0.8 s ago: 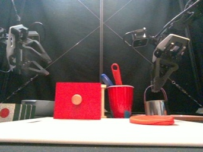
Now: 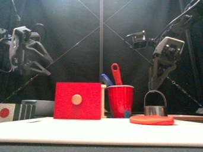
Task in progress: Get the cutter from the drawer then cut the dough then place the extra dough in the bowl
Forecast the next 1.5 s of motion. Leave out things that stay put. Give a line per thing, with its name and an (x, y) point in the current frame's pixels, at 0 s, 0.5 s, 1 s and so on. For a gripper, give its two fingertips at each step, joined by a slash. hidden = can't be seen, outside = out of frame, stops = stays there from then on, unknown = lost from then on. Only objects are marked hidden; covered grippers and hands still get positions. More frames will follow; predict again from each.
left gripper: (53, 62)/(50, 74) (64, 67)/(62, 73) (75, 77)/(72, 77) (84, 92)/(79, 92)
right gripper: (154, 91)/(150, 90) (125, 81)/(123, 79) (93, 78)/(93, 76) (69, 92)/(72, 90)

